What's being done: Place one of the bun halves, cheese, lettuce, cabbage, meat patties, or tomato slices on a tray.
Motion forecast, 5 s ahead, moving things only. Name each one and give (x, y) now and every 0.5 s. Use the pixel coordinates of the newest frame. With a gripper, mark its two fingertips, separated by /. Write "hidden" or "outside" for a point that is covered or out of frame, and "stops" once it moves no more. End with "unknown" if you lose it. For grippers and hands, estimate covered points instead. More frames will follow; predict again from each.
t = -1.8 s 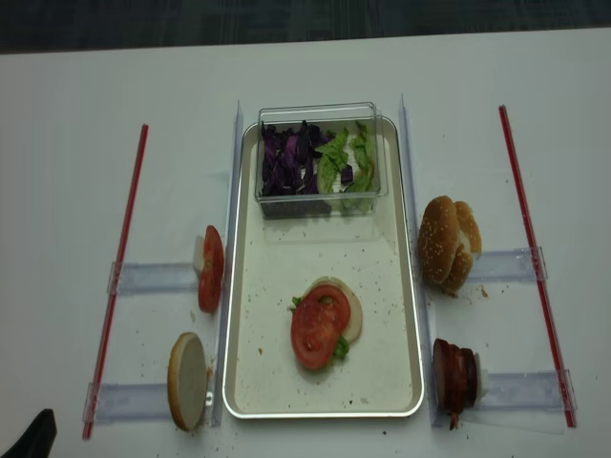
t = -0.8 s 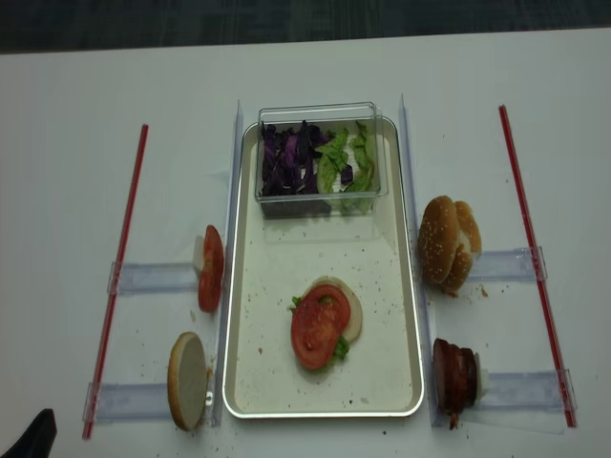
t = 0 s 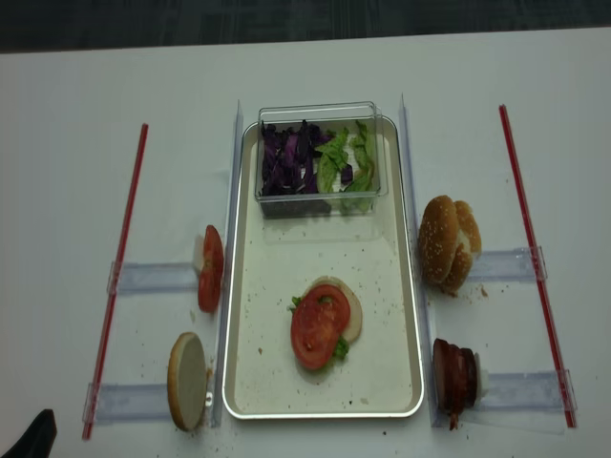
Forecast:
right gripper: outside outside outside (553, 362)/(609, 365) (543, 362)/(609, 366) (534, 362)/(609, 367) (527, 367)/(604, 372) (490, 409)/(566, 400) (449, 433)/(524, 415) (424, 424)/(497, 407) (412, 403)/(485, 388)

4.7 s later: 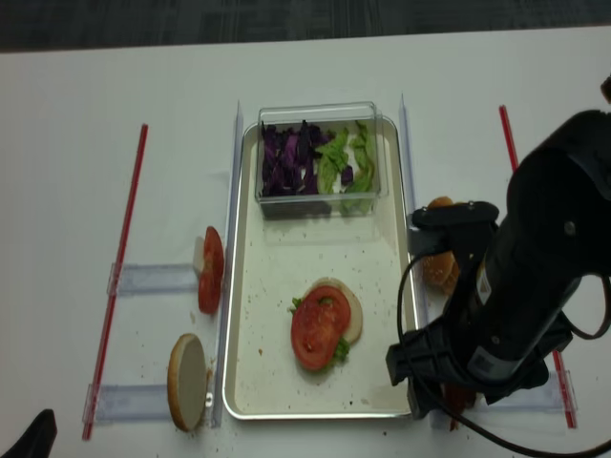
right gripper: (418, 416)/(491, 402) (408, 396)/(482, 381) (406, 385)/(478, 369) (408, 385)/(479, 368) (409, 381)/(478, 364) (409, 380)/(478, 364) (406, 381)/(477, 366) (407, 385)/(474, 370) (417, 385)/(468, 373) (431, 381)/(457, 374) (438, 378)/(450, 374)

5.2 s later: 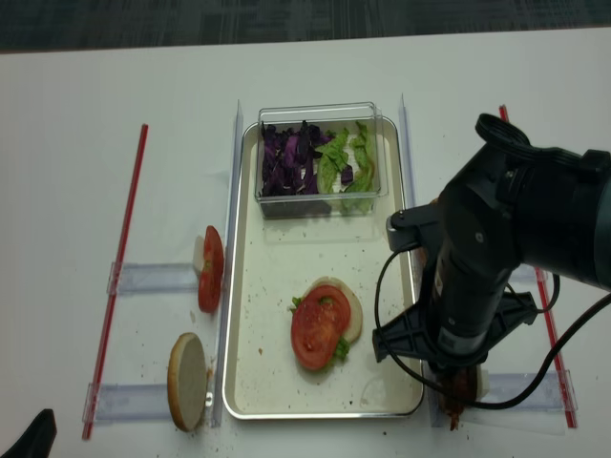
round pink meat slice: (442, 375) (443, 372) (444, 360) (444, 348) (434, 333) (394, 308) (348, 293) (324, 291) (317, 287) (316, 294) (317, 304)
right gripper: (440, 376)/(448, 374) (440, 373)/(448, 371) (441, 362)/(448, 360) (441, 352)/(449, 350) (431, 337)/(438, 335) (394, 308)/(400, 310) (353, 289)/(357, 294) (335, 286)/(338, 291) (329, 281)/(332, 288) (327, 288)/(330, 295) (327, 300)/(329, 306)

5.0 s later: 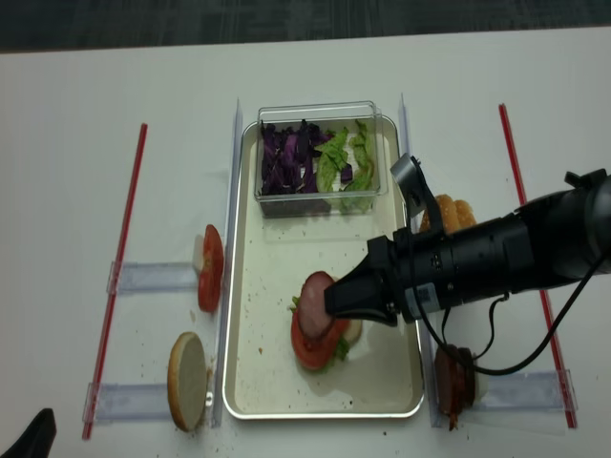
round pink meat slice: (317, 305) (318, 300) (321, 300) (320, 322) stops
right gripper: (327, 301)/(329, 307) (327, 295)/(330, 302) (328, 294)/(331, 301) (328, 315)/(331, 322) (327, 317)/(331, 323) (324, 313)/(337, 326) (320, 308)/(345, 330) (319, 304)/(346, 326) (319, 297)/(345, 320) stops

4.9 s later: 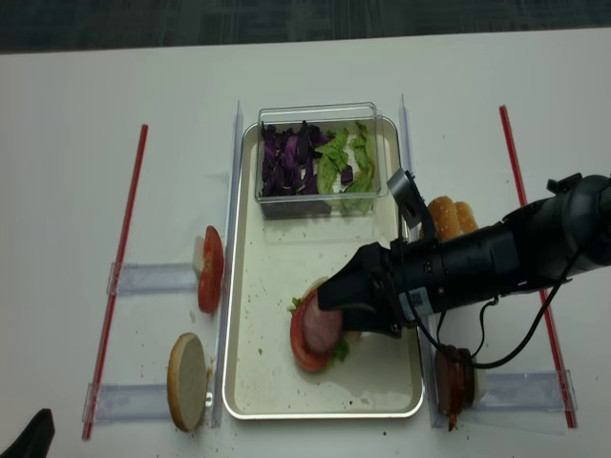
right gripper: (319, 298)/(345, 321) (319, 297)/(345, 320) (320, 295)/(346, 318) (323, 289)/(350, 309) (342, 267)/(377, 276) (390, 248)/(430, 236) (445, 236)/(489, 210) (461, 243)/(508, 217) (496, 220)/(548, 200) (541, 194)/(593, 185) (561, 181)/(609, 178)

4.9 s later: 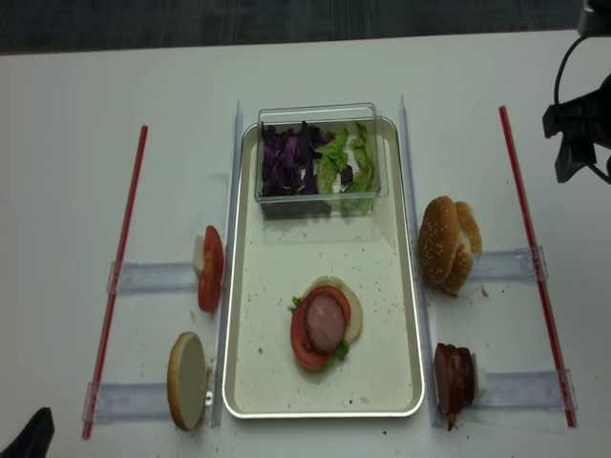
right gripper: (560, 180)/(609, 177) (565, 183)/(609, 180) (608, 158)/(609, 157) outside outside outside outside outside outside outside outside

